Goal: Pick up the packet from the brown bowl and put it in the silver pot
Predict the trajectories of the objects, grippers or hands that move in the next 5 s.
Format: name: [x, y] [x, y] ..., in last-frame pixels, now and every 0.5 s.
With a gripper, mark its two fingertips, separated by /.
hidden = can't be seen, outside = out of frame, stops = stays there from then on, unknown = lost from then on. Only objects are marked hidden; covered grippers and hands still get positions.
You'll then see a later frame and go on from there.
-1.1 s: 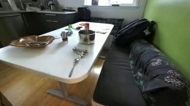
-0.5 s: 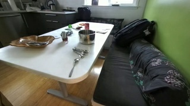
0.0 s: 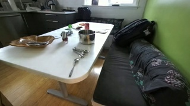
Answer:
clear plastic packet: [34, 43] [34, 43] [34, 43] [34, 43] [34, 43] [34, 43] [34, 41] [40, 27] [53, 19] [73, 12] [81, 14]
gripper: outside [16, 26]/[5, 21] [23, 32]/[13, 28] [36, 39]/[30, 36] [37, 41]/[33, 38] [37, 44]/[35, 43] [37, 41]/[37, 41] [42, 25]/[42, 25] [54, 17]/[54, 17] [75, 8]/[75, 8] [87, 11]/[87, 11]

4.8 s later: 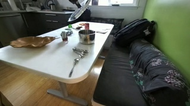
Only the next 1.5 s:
clear plastic packet: [79, 11] [83, 19] [87, 26] [91, 33]
gripper: [81, 8]/[81, 8] [92, 15]/[92, 15] [91, 17]/[91, 17] [91, 14]/[90, 16]

